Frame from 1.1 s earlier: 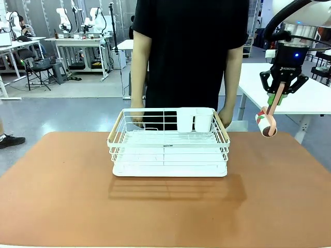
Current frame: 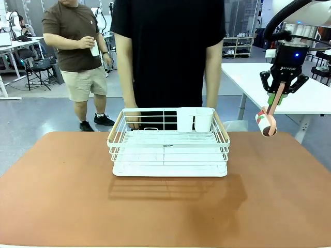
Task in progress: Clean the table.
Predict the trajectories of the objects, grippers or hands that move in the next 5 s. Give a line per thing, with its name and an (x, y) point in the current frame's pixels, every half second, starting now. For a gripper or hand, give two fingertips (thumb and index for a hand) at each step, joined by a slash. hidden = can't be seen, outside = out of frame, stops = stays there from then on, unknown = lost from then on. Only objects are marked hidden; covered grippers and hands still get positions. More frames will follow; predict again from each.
pink-handled lint roller: (269, 114) (264, 116) (260, 122) (260, 133) (258, 138) (256, 142) (257, 144) (257, 147) (257, 152) (259, 156) (259, 156)
human hand on the left: (138, 125)/(136, 130) (118, 123)/(115, 128) (118, 121)/(115, 127) (128, 120)/(125, 125) (139, 122)/(138, 127) (138, 121)/(136, 127) stops
human hand on the right: (207, 120)/(209, 125) (183, 119)/(185, 124) (183, 117)/(185, 122) (191, 116)/(193, 122) (199, 118)/(201, 123) (197, 118)/(199, 123) stops
robot's right gripper: (277, 104)/(271, 103) (272, 108)/(266, 107) (265, 108)/(262, 105) (266, 126)/(264, 123) (262, 132)/(261, 128) (261, 136)/(260, 132) (263, 138)/(260, 131) (266, 140)/(262, 126) (278, 142)/(269, 129) (279, 138)/(271, 125) (279, 140)/(271, 126)

